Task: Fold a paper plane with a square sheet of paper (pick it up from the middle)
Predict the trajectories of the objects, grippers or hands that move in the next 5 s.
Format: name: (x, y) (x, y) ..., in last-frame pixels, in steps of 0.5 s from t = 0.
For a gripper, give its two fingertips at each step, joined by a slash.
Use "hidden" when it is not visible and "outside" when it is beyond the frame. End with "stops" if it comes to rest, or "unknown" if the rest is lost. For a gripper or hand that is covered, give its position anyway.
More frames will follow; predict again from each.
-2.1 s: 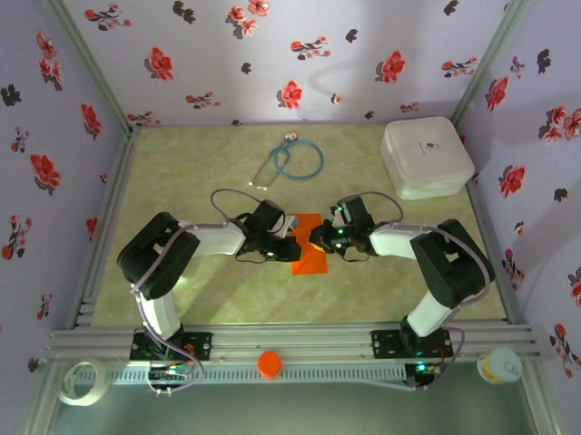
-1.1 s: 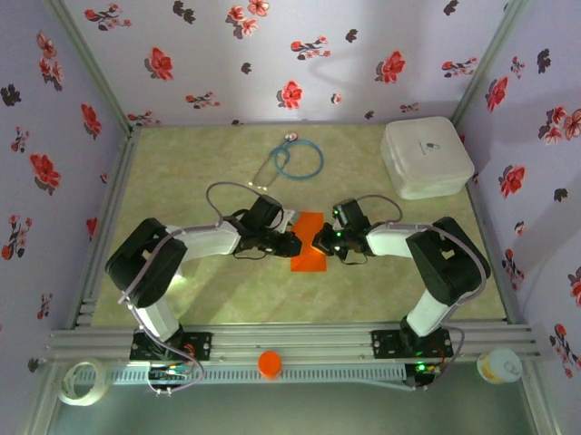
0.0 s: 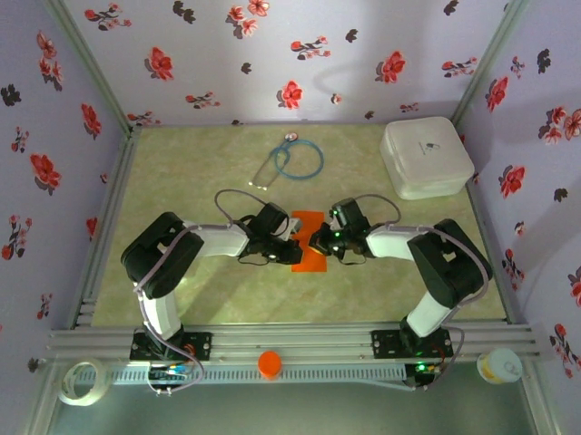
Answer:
robot's left gripper: (301, 260)/(302, 260) (303, 259)/(303, 259) (305, 258)/(305, 258) (305, 258)/(305, 258) (304, 259)/(304, 259) (298, 260)/(298, 260) (312, 254)/(312, 253) (307, 259)/(308, 259) (297, 266)/(297, 266) (301, 253)/(301, 253) (304, 254)/(304, 254)
robot's right gripper: (310, 245)/(310, 245) (316, 242)/(316, 242) (328, 234)/(329, 235) (317, 243)/(318, 244) stops

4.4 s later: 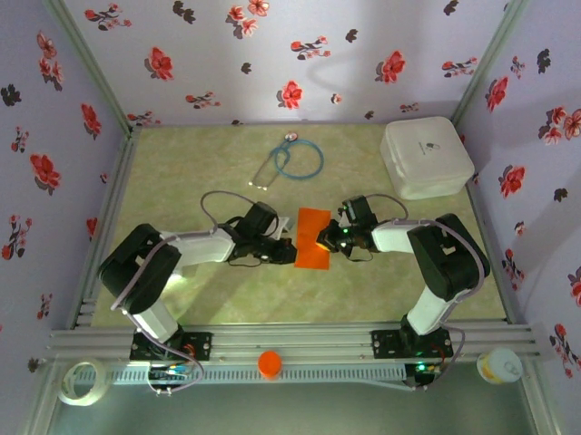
orange folded paper: (313, 238) (313, 238) (313, 237) (313, 237) (311, 245) stops
robot's right gripper: (318, 242)/(319, 242) (319, 241)/(319, 242) (309, 245)/(310, 246) (321, 239)/(321, 240) (336, 232)/(336, 232) (328, 254)/(329, 255) (325, 261)/(331, 265) (324, 267)/(332, 272) (320, 267)/(328, 272) (312, 254)/(322, 261) (315, 242)/(320, 246)

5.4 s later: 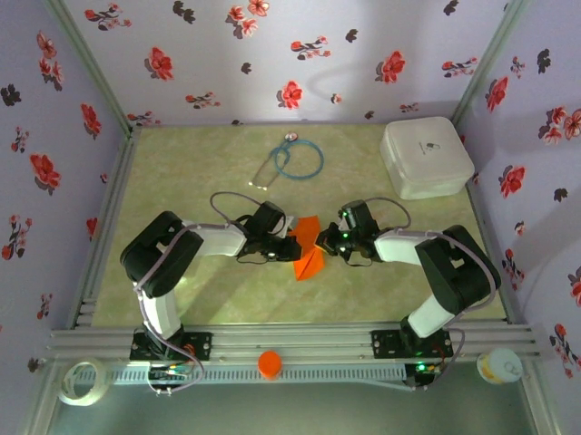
orange folded paper: (307, 247) (322, 229) (347, 232) (340, 238) (325, 243) (313, 247) stops
robot's left gripper: (300, 256)/(301, 256) (279, 229)/(286, 230) (234, 220)/(261, 223) (200, 226)/(231, 220) (215, 233)/(236, 230) (257, 236)/(263, 234) (274, 239)/(281, 237) (289, 245)/(296, 243) (294, 249)/(300, 246) stops
robot's right gripper: (316, 243)/(317, 243) (327, 227)/(328, 227) (351, 224)/(351, 224) (328, 234)/(329, 233) (294, 238)/(309, 237) (331, 240)/(334, 242) (323, 248)/(325, 250) stops

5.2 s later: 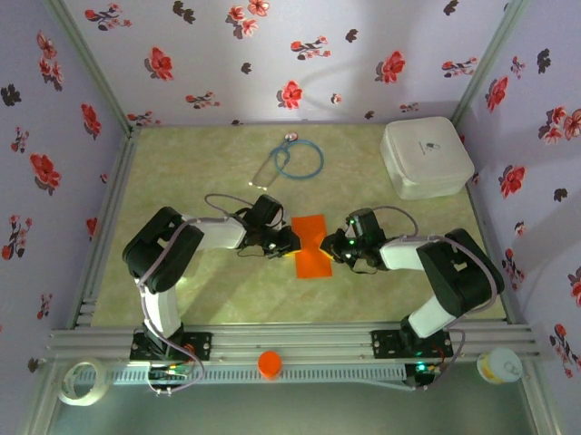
orange folded paper: (311, 246) (307, 247) (304, 247) (303, 247) (302, 247) (302, 247) (303, 247) (301, 248) (297, 249) stops
robot's left gripper: (298, 251)/(301, 250) (293, 249)/(293, 249) (290, 249)/(290, 249) (290, 249)/(290, 249) (289, 250)/(289, 250) (289, 250)/(289, 250) (289, 250)/(289, 250) (281, 249)/(289, 244) (267, 232)/(275, 228) (270, 231)/(274, 228) (279, 226)/(282, 224)
robot's right gripper: (321, 248)/(323, 251) (323, 240)/(331, 245) (304, 265)/(318, 260) (290, 287)/(303, 266) (295, 274)/(304, 261) (295, 274)/(302, 263) (297, 271)/(300, 266) (296, 272)/(297, 272) (289, 264)/(290, 264) stops

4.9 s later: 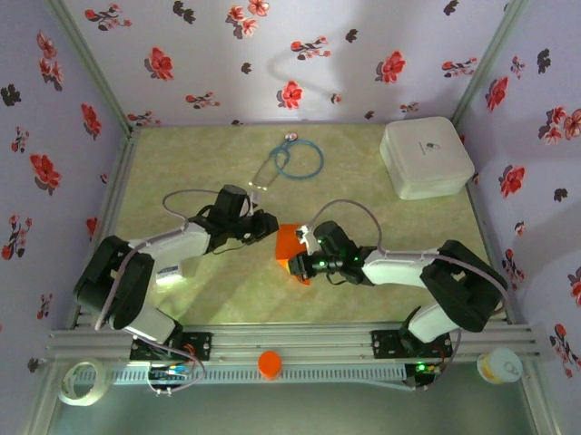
robot's left gripper: (276, 229)/(280, 227) (289, 224)/(291, 223) (297, 239)/(298, 238) stops
robot's right gripper: (288, 265)/(289, 265) (288, 266)/(288, 266) (290, 270)/(291, 270) (294, 266)/(295, 266) (303, 264)/(304, 264) stops

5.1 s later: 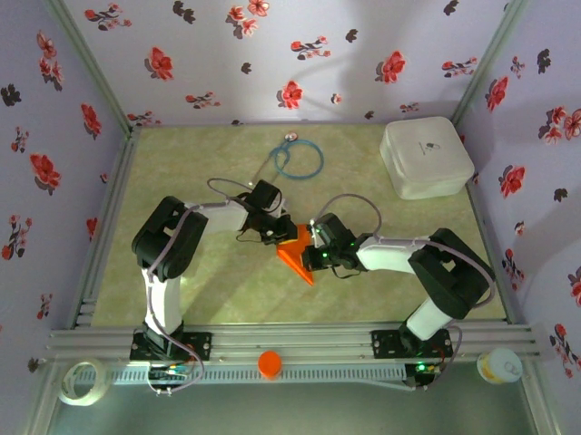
robot's left gripper: (294, 240)/(297, 239) (288, 229)/(292, 227) (293, 251)/(293, 251) (297, 253)/(297, 253) (294, 259)/(294, 259) stops
robot's right gripper: (305, 260)/(305, 260) (305, 260)/(305, 260) (305, 260)/(305, 260) (305, 260)/(305, 260) (305, 260)/(305, 260) (303, 257)/(310, 257) (302, 258)/(304, 258) (295, 267)/(296, 268) (299, 274)/(300, 274) (304, 278)/(306, 278) (313, 284)/(316, 284)

